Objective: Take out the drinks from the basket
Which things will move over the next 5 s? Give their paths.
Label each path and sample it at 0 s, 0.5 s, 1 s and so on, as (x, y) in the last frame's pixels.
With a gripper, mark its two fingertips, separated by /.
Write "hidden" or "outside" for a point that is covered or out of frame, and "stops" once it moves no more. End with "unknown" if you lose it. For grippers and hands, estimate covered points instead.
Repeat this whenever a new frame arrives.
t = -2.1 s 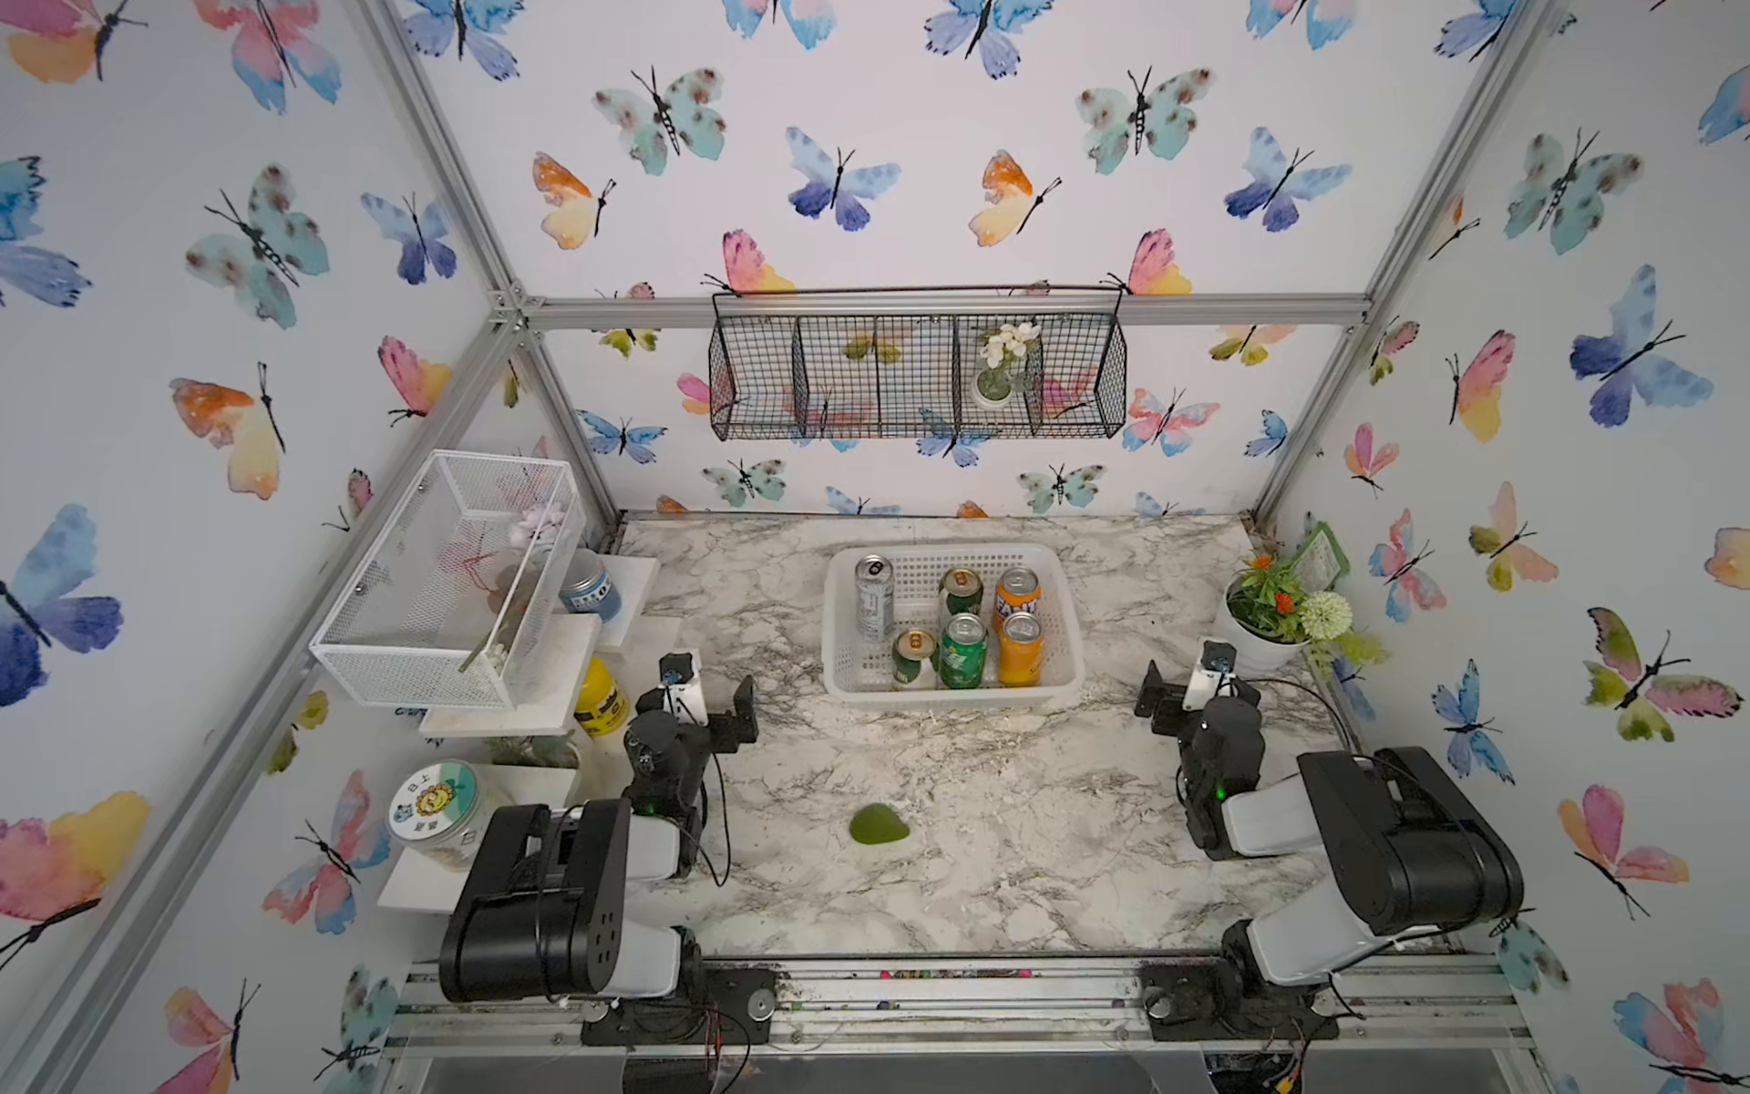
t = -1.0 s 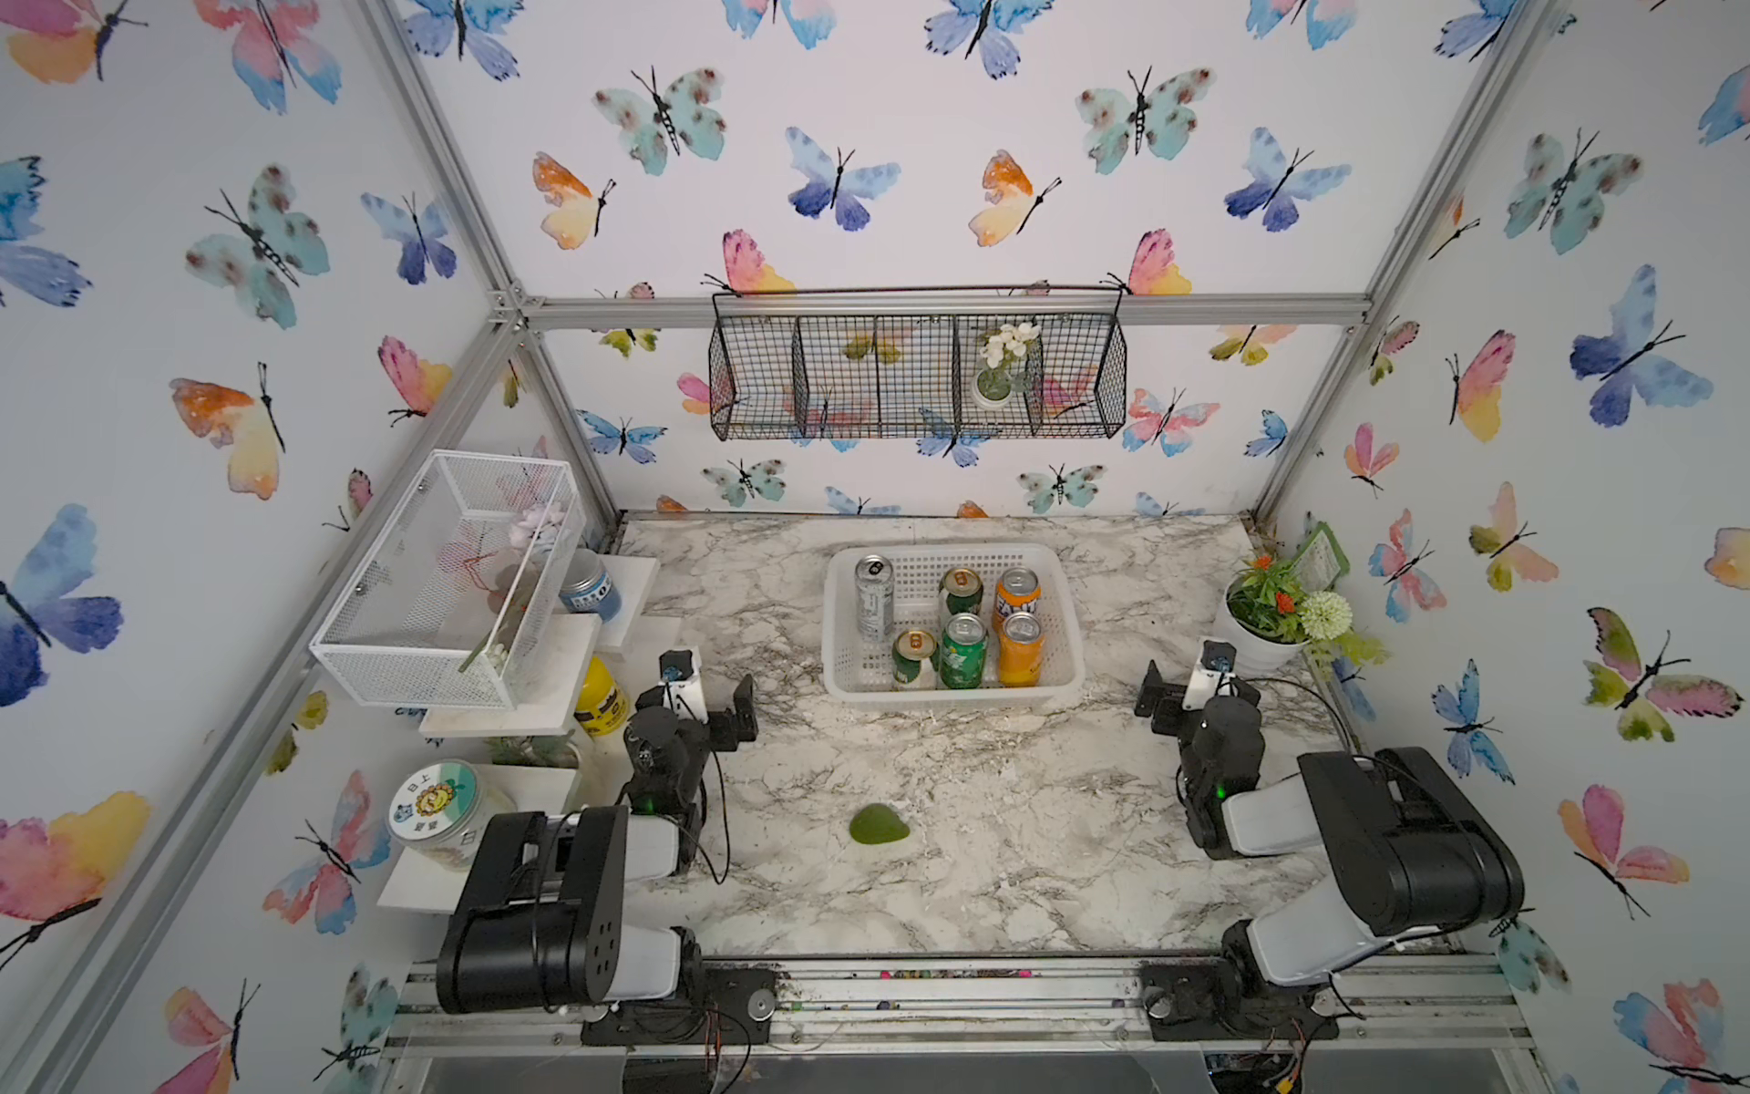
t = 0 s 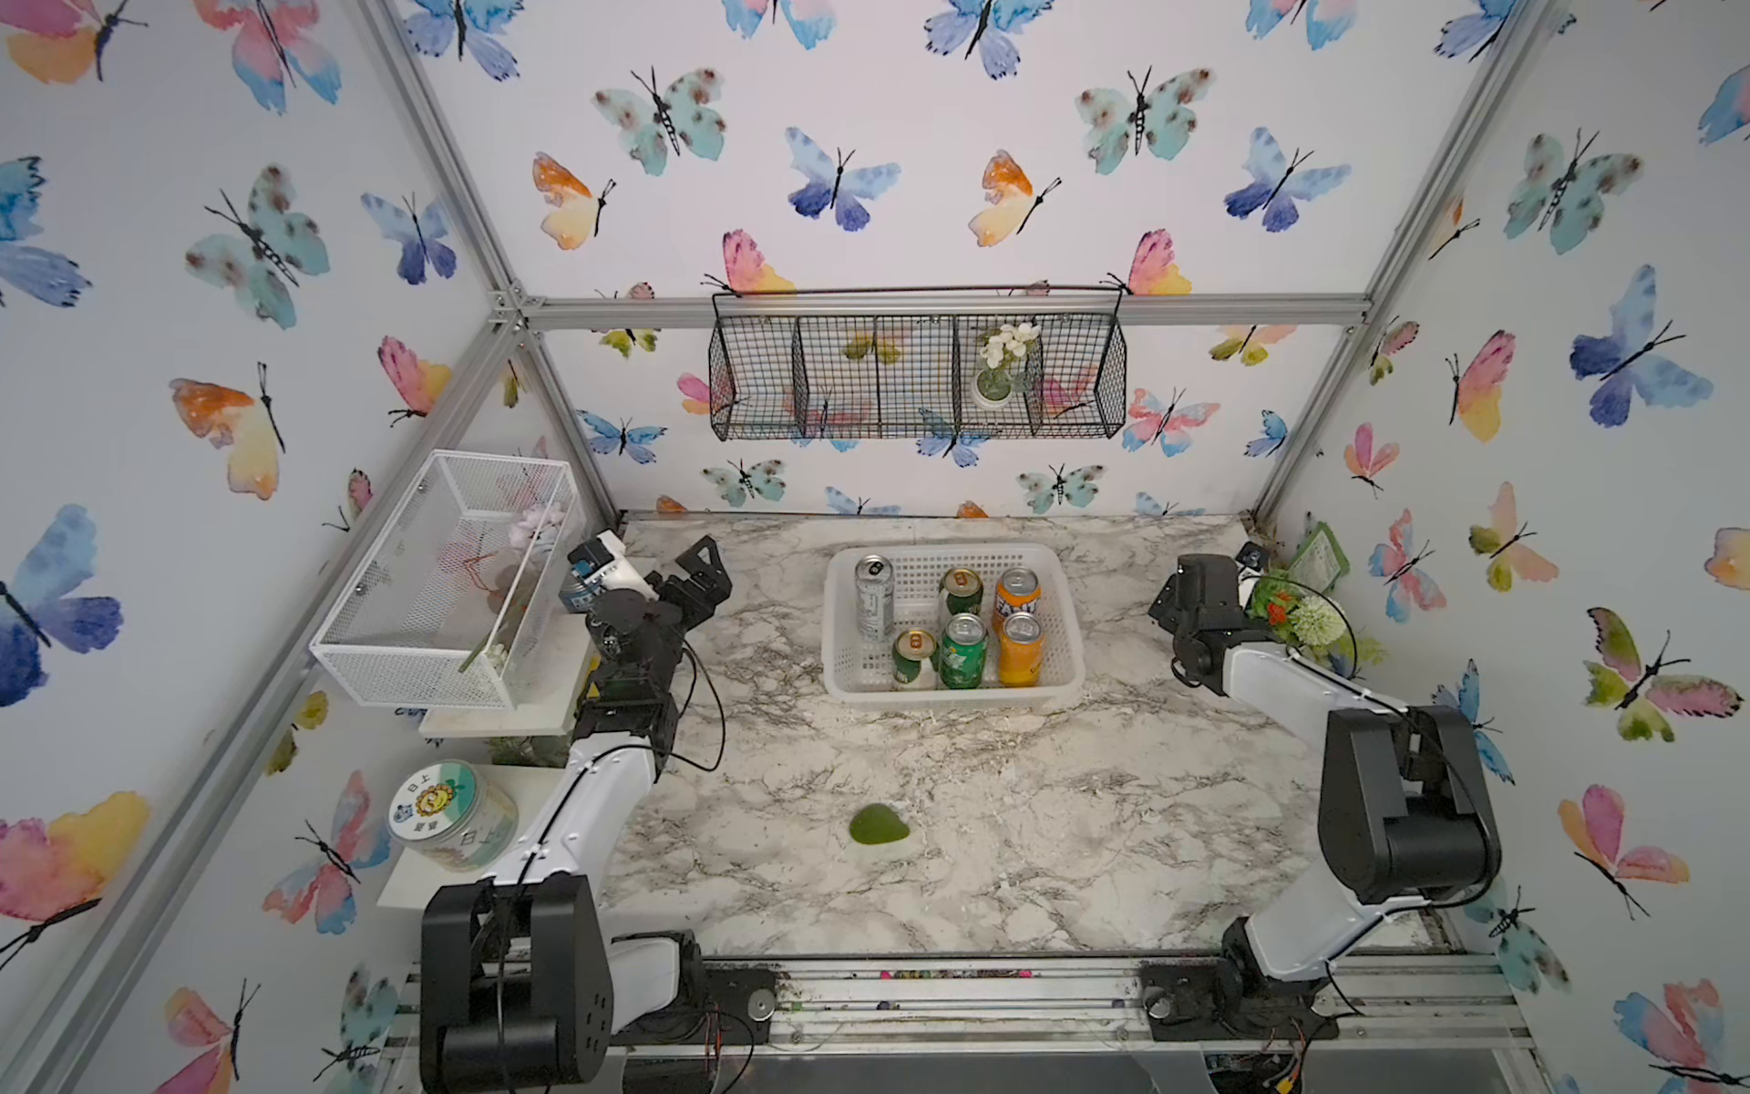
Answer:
robot's left gripper: (660, 575)/(711, 541) (732, 554)/(782, 526) (740, 548)/(787, 521) (748, 546)/(794, 520) (798, 578)/(850, 558) (784, 621)/(837, 596) (790, 648)/(842, 620) stops
robot's right gripper: (1179, 593)/(1241, 627) (1147, 592)/(1204, 623) (1140, 571)/(1198, 599) (1116, 566)/(1166, 587) (1070, 579)/(1120, 592) (1057, 601)/(1106, 612) (1047, 608)/(1093, 617) (993, 618)/(1044, 615) (994, 627)/(1047, 624) stops

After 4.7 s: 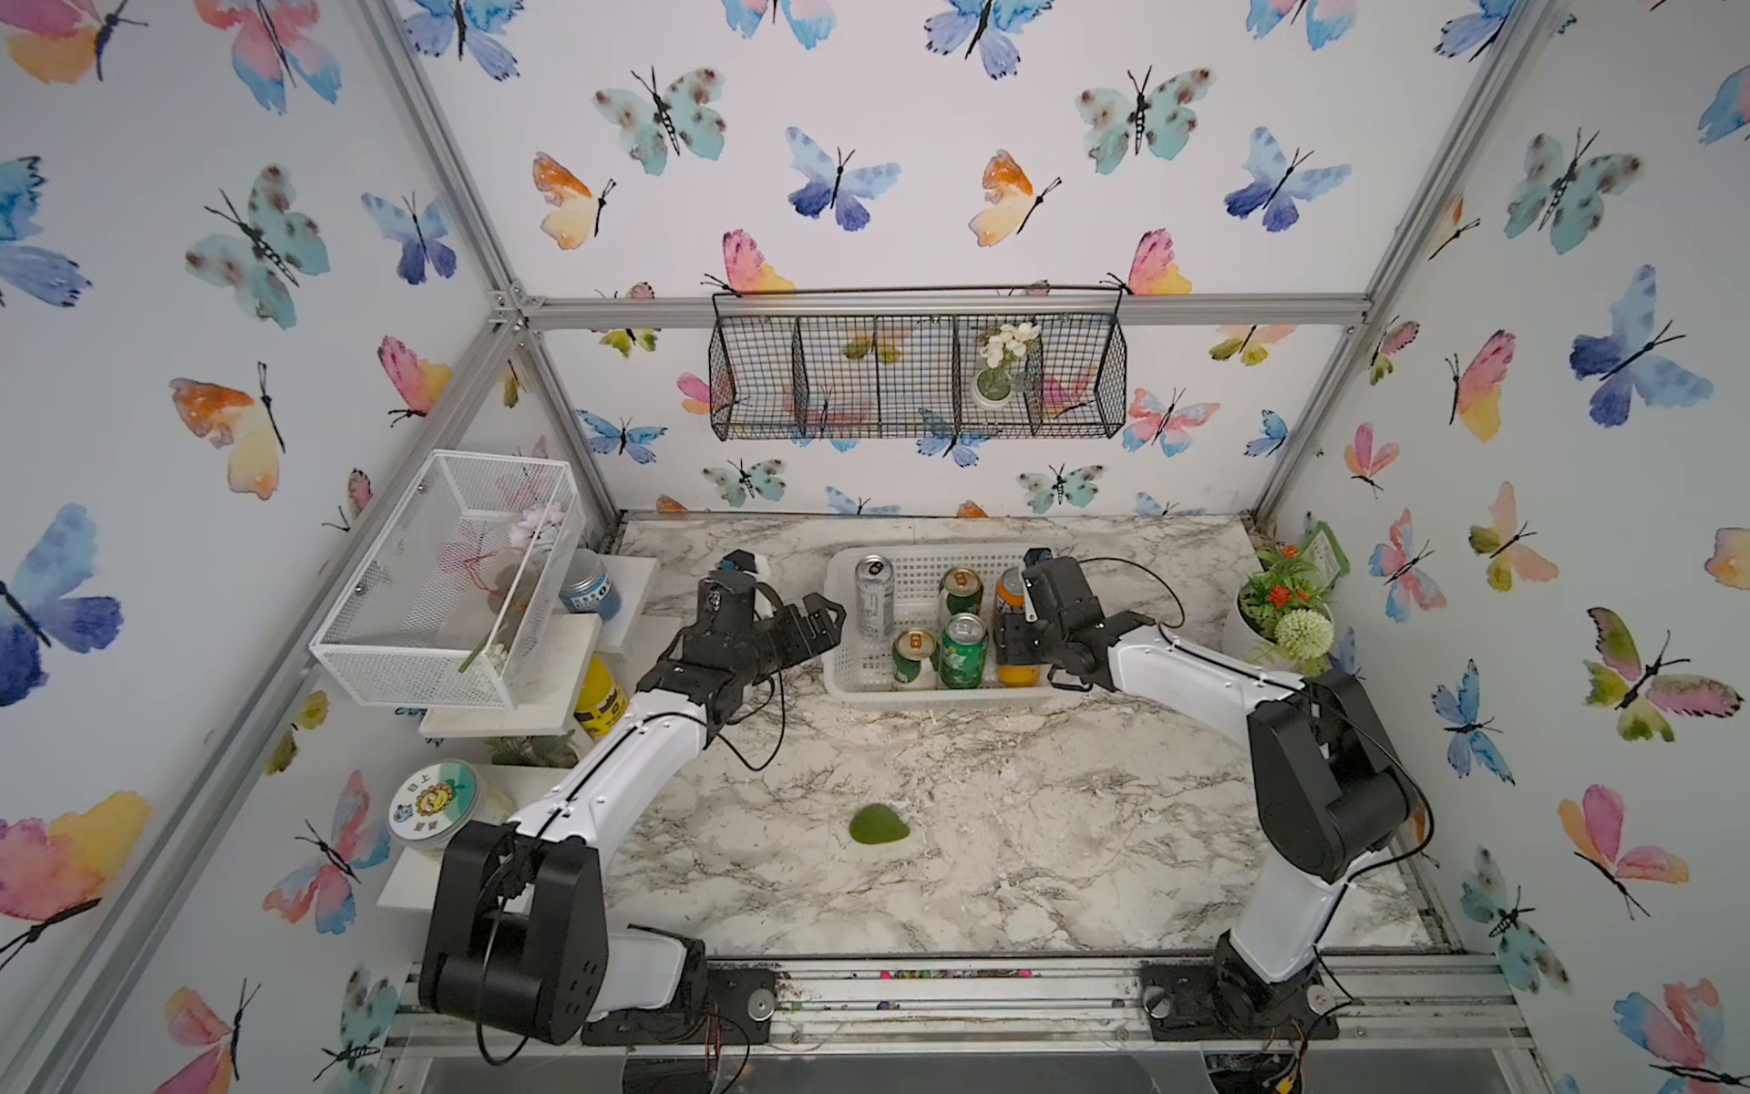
orange soda can: (1020, 648) (1020, 648) (1022, 615) (1056, 617) (1080, 697) (1039, 738) (1024, 748) stops
robot's left gripper: (790, 636)/(843, 611) (789, 637)/(843, 612) (791, 621)/(845, 596) (789, 615)/(843, 592) (787, 620)/(842, 600) (787, 622)/(842, 601) (787, 623)/(842, 602) (787, 625)/(842, 604) (787, 629)/(842, 609) (788, 630)/(844, 610) (832, 633)/(891, 623)
robot's right gripper: (996, 635)/(1041, 632) (998, 636)/(1043, 633) (1008, 592)/(1055, 590) (1042, 578)/(1093, 577) (1065, 674)/(1114, 672) (1016, 726)/(1061, 718) (1001, 731)/(1047, 721) (998, 733)/(1044, 723) (986, 728)/(1050, 717) (991, 715)/(1057, 707) (1010, 670)/(1080, 664)

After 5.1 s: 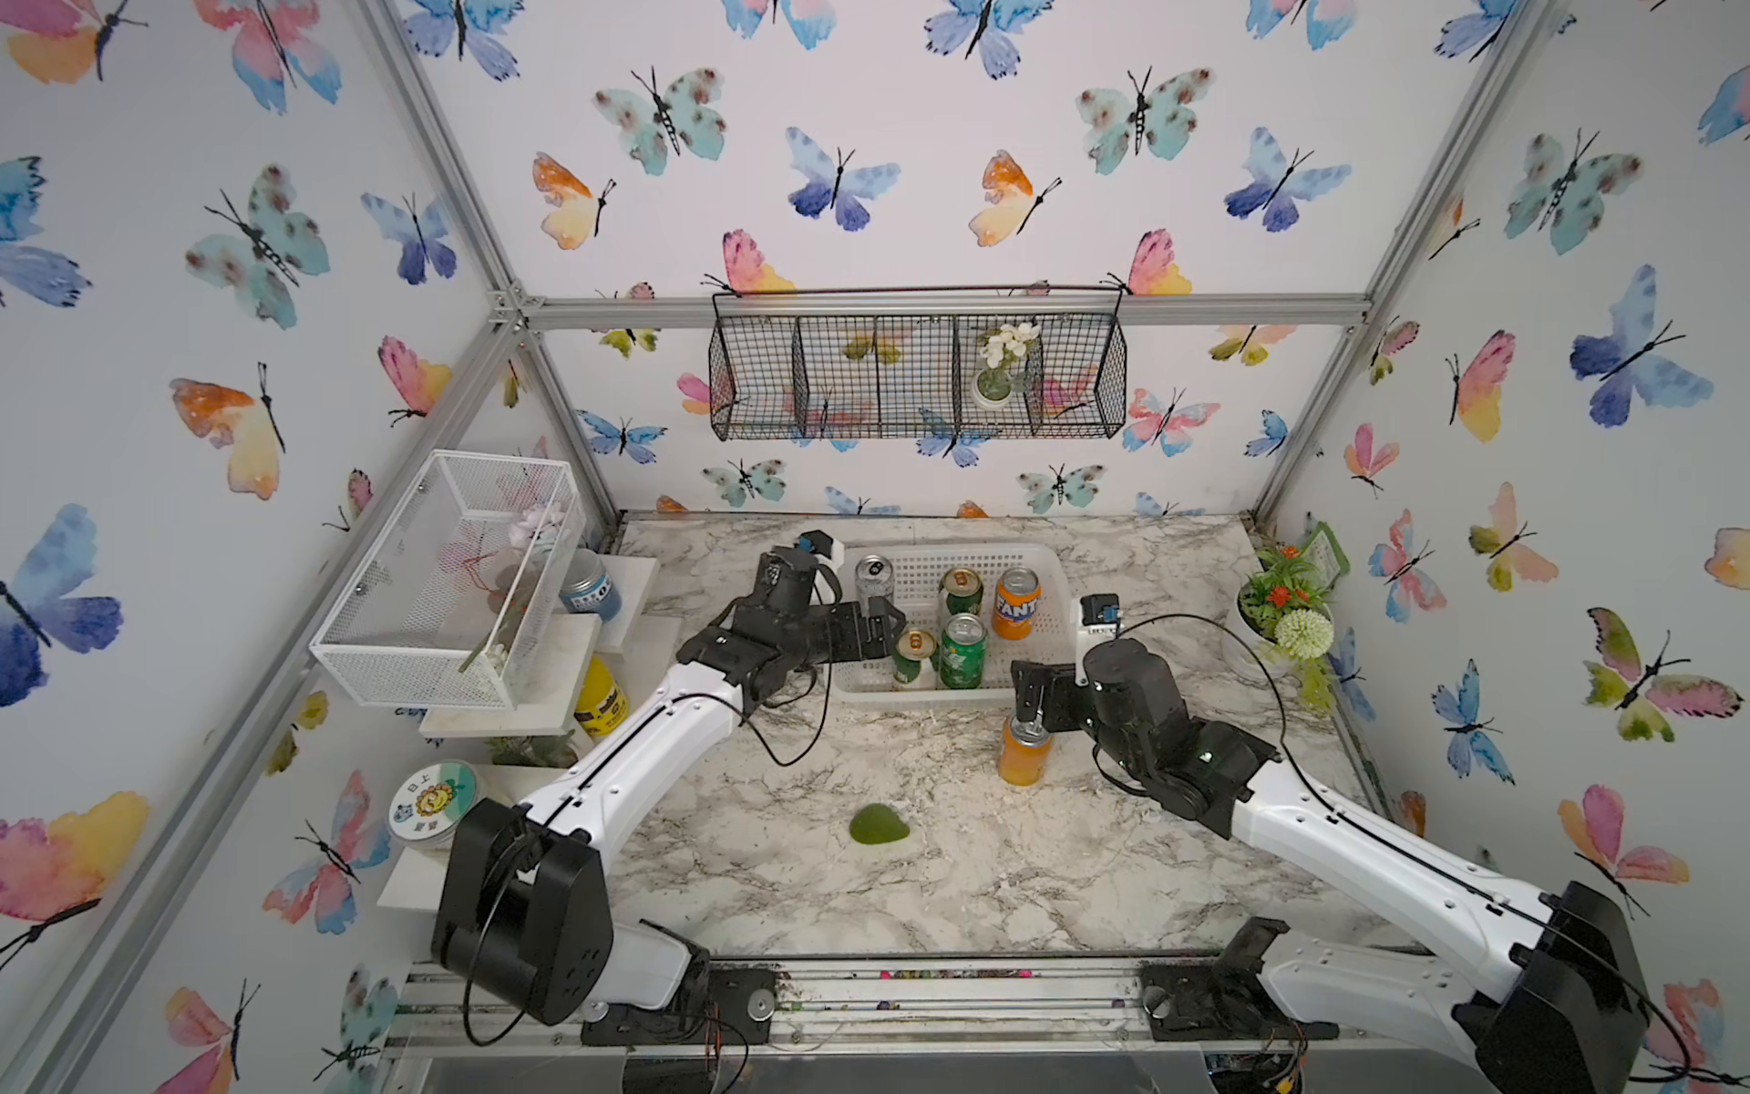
green can with gold top: (913, 656) (913, 656) (913, 656) (913, 656) (913, 656) (918, 645) (928, 651) (933, 707) (938, 746) stops
robot's left gripper: (843, 626)/(904, 620) (875, 645)/(935, 653) (887, 648)/(940, 656) (890, 656)/(940, 663) (890, 655)/(935, 661) (889, 648)/(934, 654) (917, 625)/(966, 638) (914, 689)/(963, 708) (913, 729)/(960, 748) (916, 731)/(962, 750) (913, 721)/(978, 748)
robot's right gripper: (1012, 667)/(1082, 661) (1020, 665)/(1092, 659) (1021, 664)/(1094, 659) (1023, 667)/(1096, 662) (1024, 670)/(1097, 665) (1024, 669)/(1098, 665) (1036, 662)/(1112, 661) (1062, 647)/(1140, 653) stops

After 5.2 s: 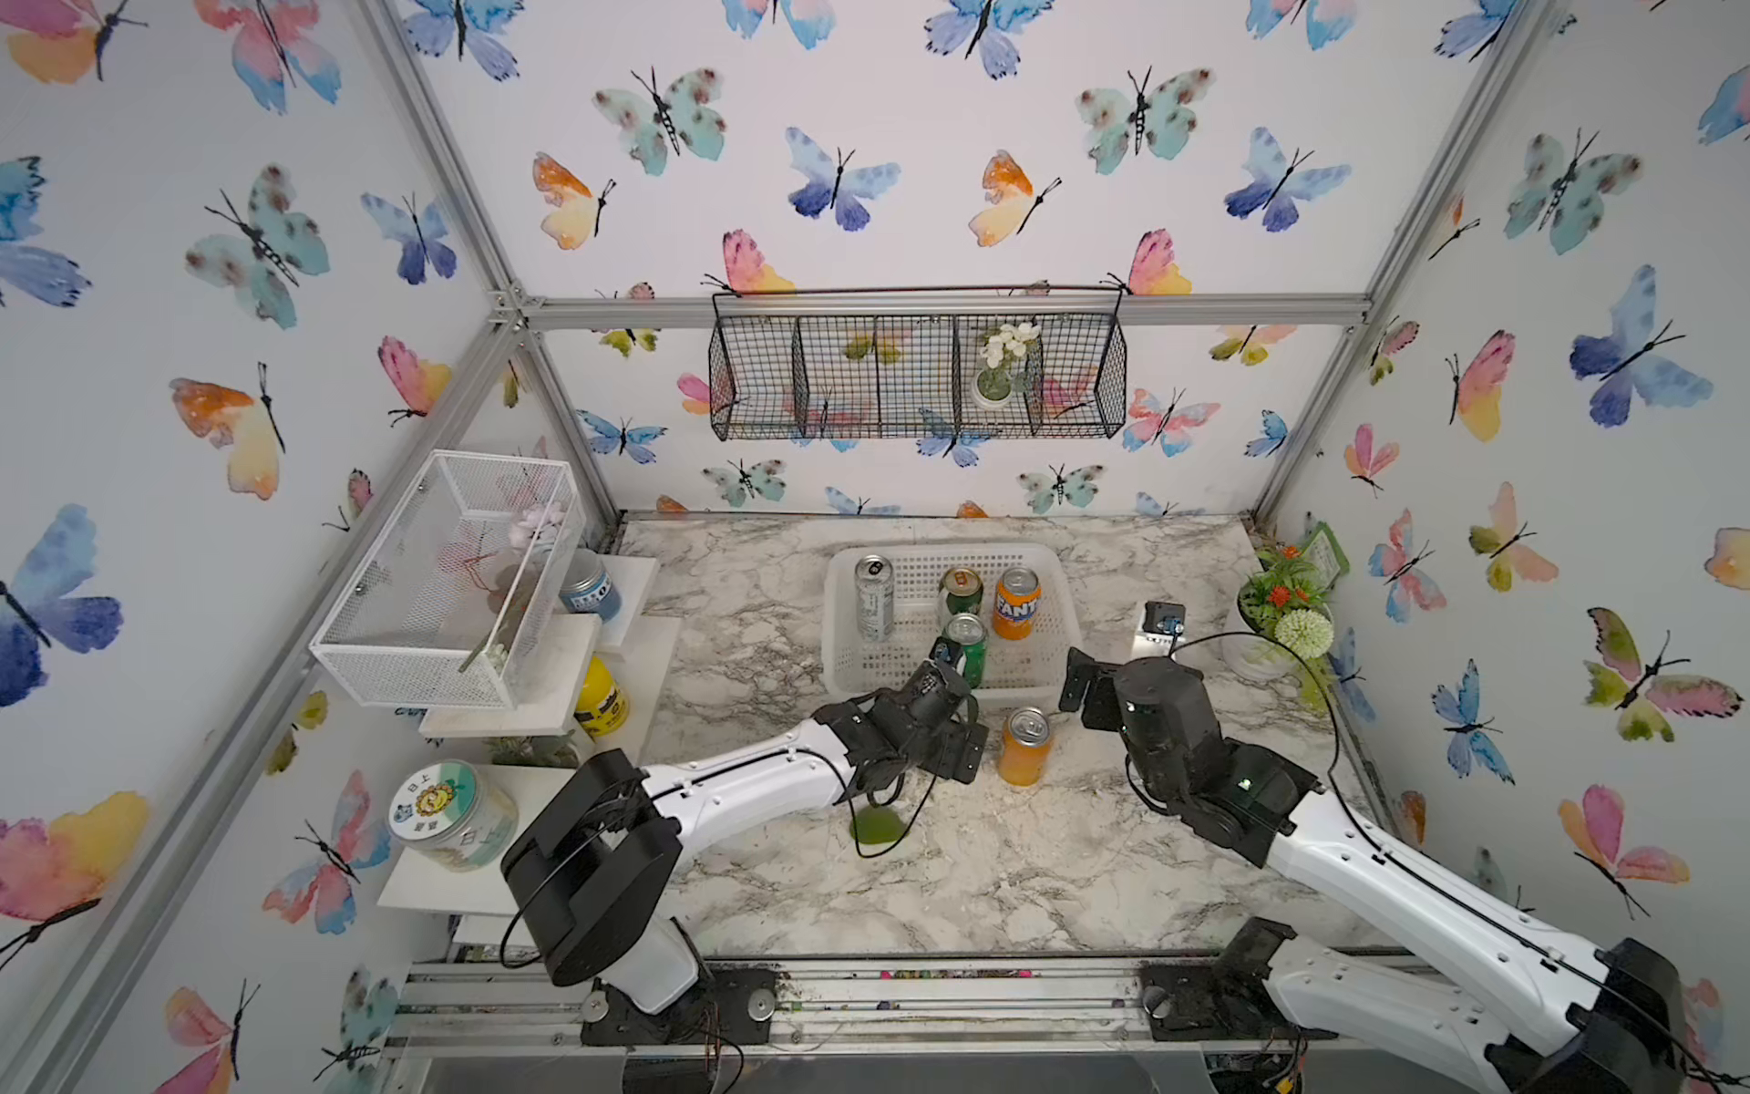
bright green soda can: (962, 651) (962, 651) (962, 651) (962, 651) (962, 651) (962, 651) (962, 651) (962, 651) (962, 651) (975, 620) (1041, 644)
robot's left gripper: (913, 715)/(979, 741) (893, 627)/(969, 643) (796, 618)/(873, 611) (767, 628)/(842, 616) stops
robot's right gripper: (1070, 652)/(1148, 661) (1055, 652)/(1132, 656) (967, 619)/(1039, 610) (954, 615)/(1020, 608) (939, 633)/(1002, 624) (937, 642)/(997, 632) (936, 647)/(988, 638) (938, 645)/(983, 637) (941, 644)/(985, 636) (956, 600)/(1003, 592) (1026, 619)/(1079, 614)

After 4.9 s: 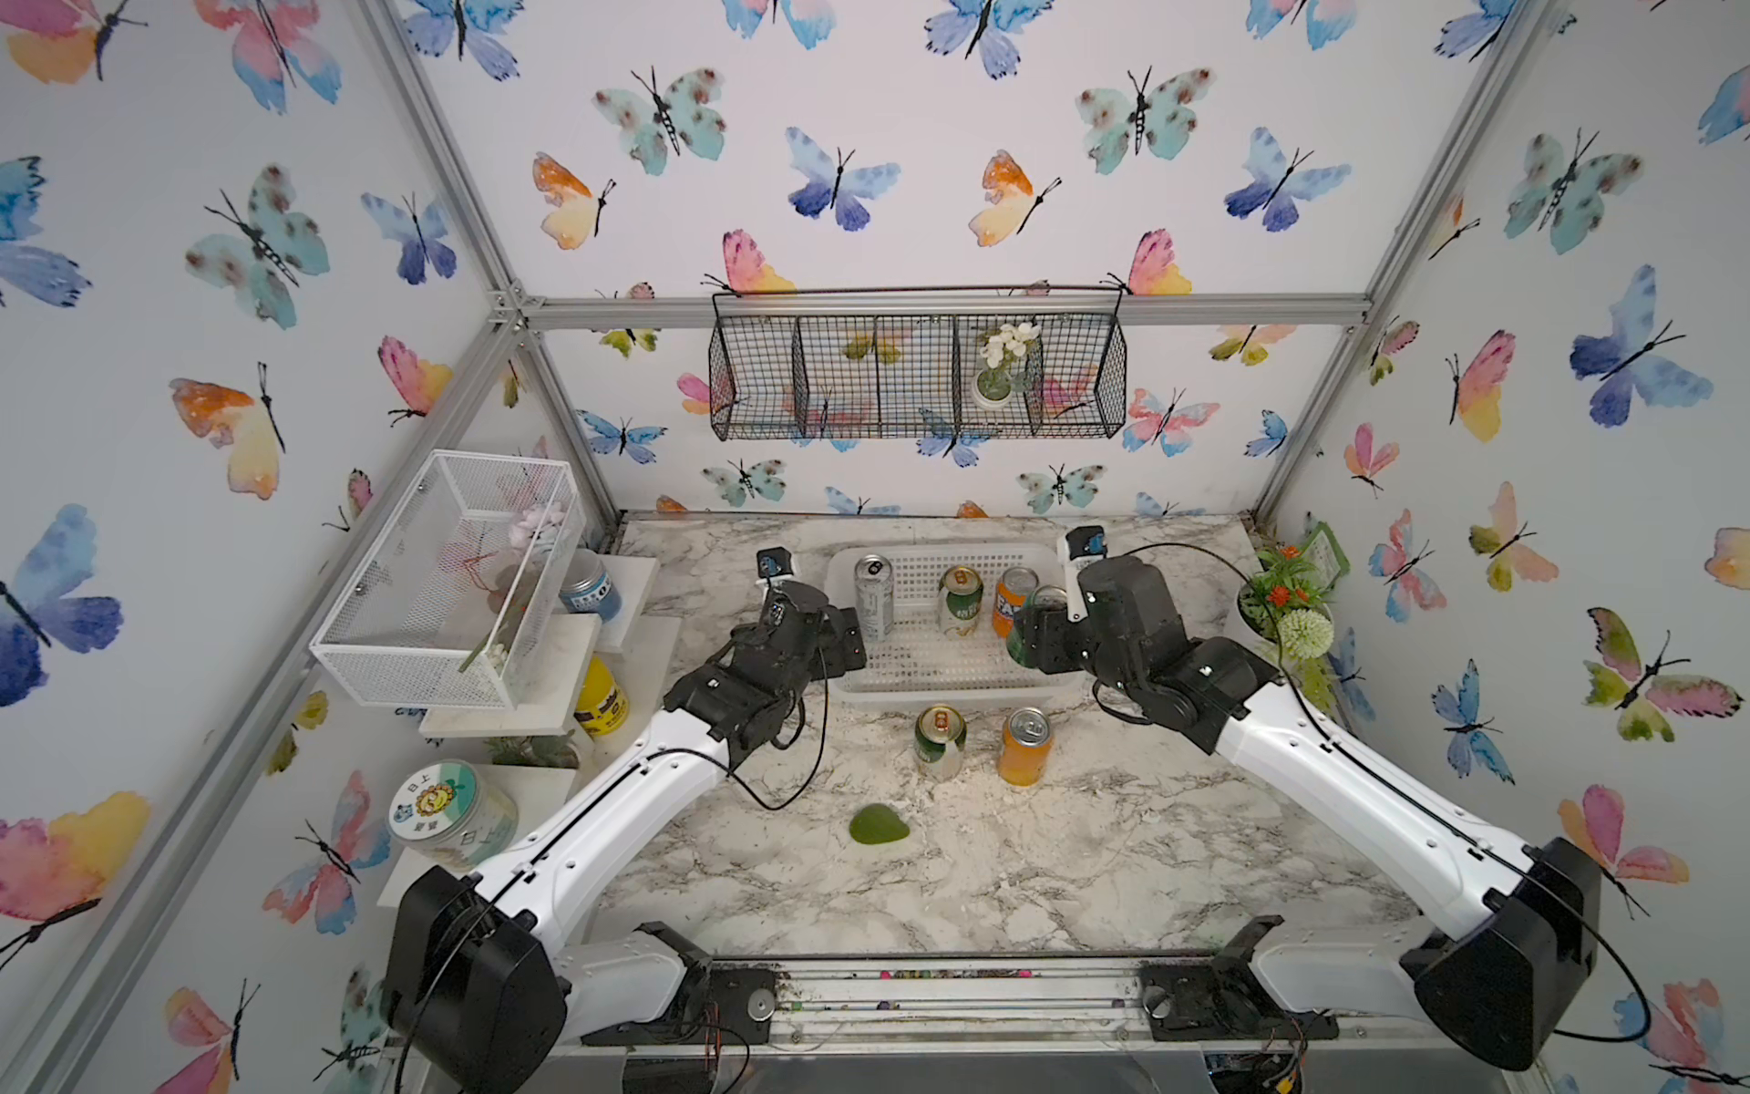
bright green soda can: (1034, 637) (1091, 685) (1095, 741) (1080, 739) stops
robot's left gripper: (778, 632)/(851, 621) (779, 632)/(852, 621) (780, 632)/(854, 621) (781, 632)/(854, 621) (781, 631)/(854, 620) (785, 629)/(858, 619) (791, 631)/(863, 622) (805, 601)/(875, 589) (829, 582)/(892, 572) (845, 574)/(901, 569) (851, 574)/(889, 572)
robot's right gripper: (1017, 617)/(1069, 611) (1082, 658)/(1138, 662) (1073, 720)/(1125, 724) (1060, 719)/(1110, 723) (1055, 724)/(1111, 729) (1059, 710)/(1124, 720) (1055, 656)/(1124, 663) (1023, 622)/(1091, 623) stops

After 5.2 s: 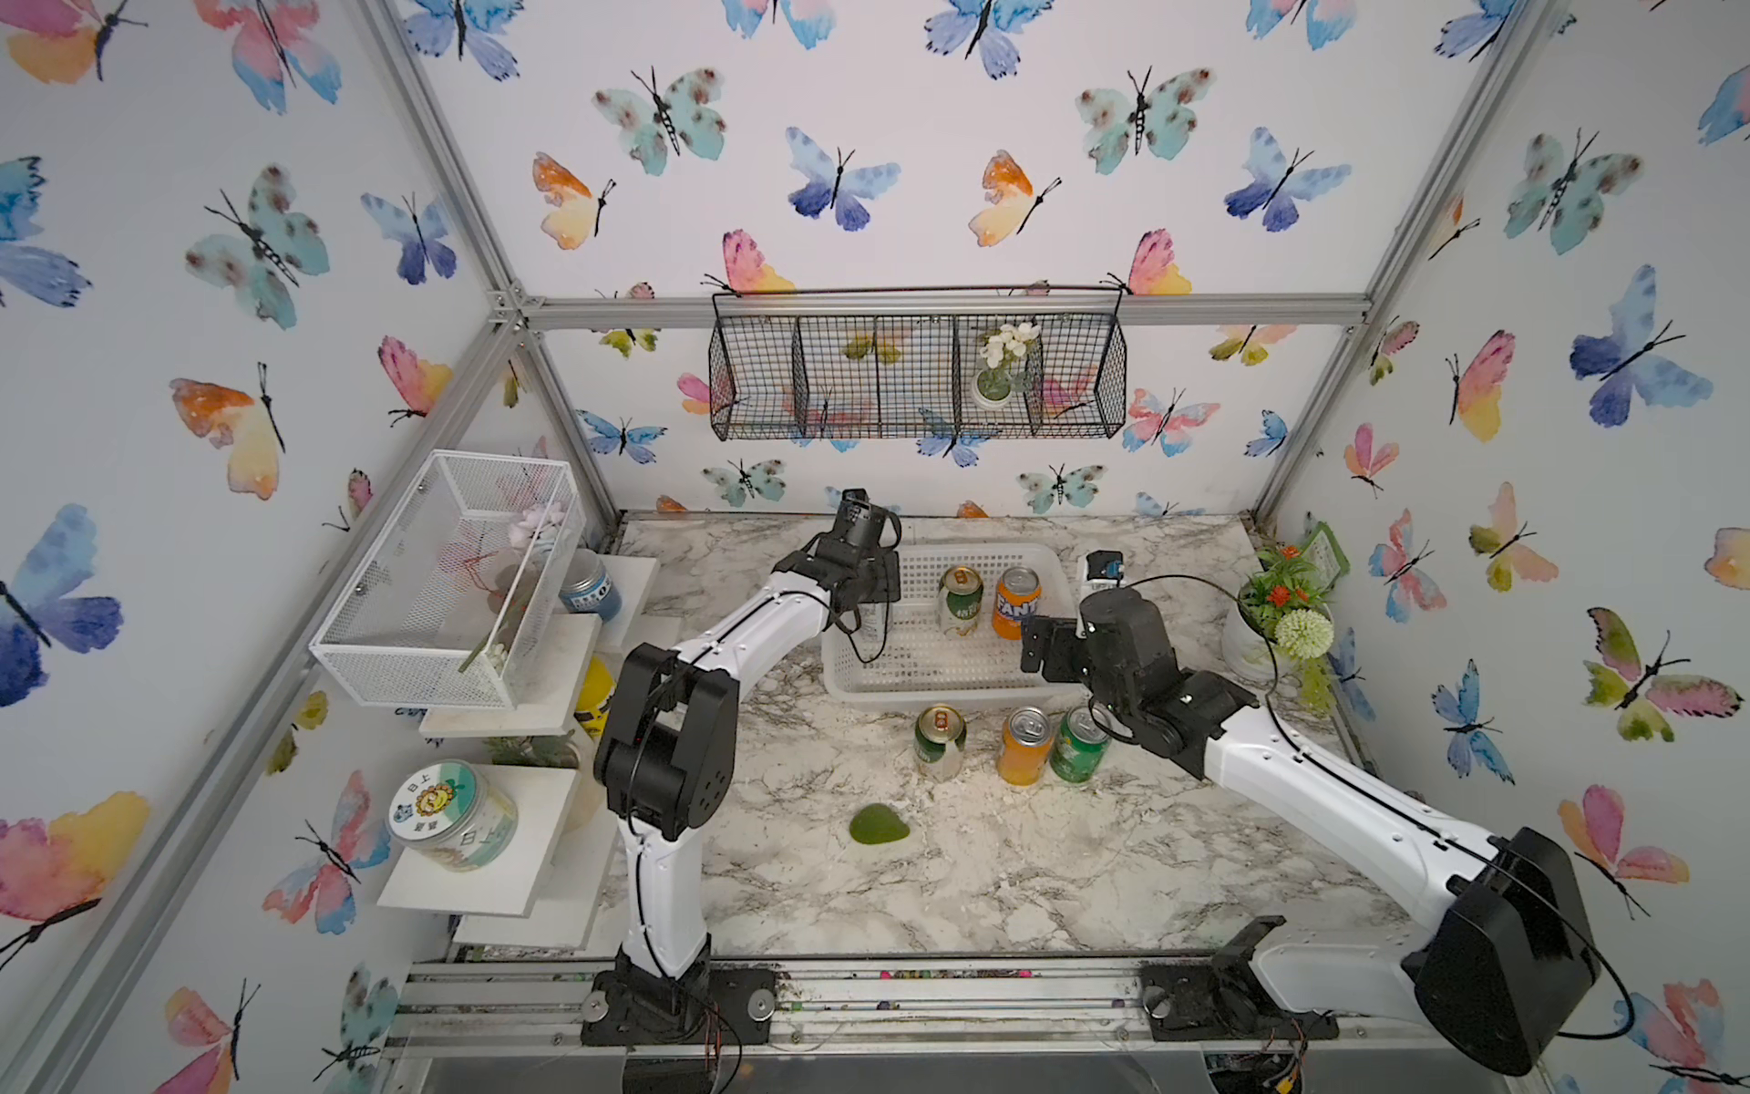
tall silver can: (875, 596) (880, 583) (872, 607) (862, 659) (872, 680) (872, 708) (867, 744) stops
robot's left gripper: (851, 574)/(889, 572) (847, 563)/(887, 562) (845, 565)/(891, 567) (828, 656)/(873, 659) (844, 647)/(888, 649) (848, 674)/(894, 681) (844, 708)/(888, 714) (847, 713)/(889, 718) (849, 702)/(904, 708) (840, 671)/(913, 675) (797, 636)/(871, 631)
robot's right gripper: (1022, 622)/(1091, 624) (1024, 621)/(1093, 623) (1026, 620)/(1095, 622) (1026, 619)/(1095, 622) (1027, 617)/(1096, 620) (1027, 617)/(1095, 620) (1026, 616)/(1095, 620) (1027, 616)/(1095, 619) (1028, 615)/(1097, 619) (1023, 610)/(1091, 615) (1007, 567)/(1064, 575)

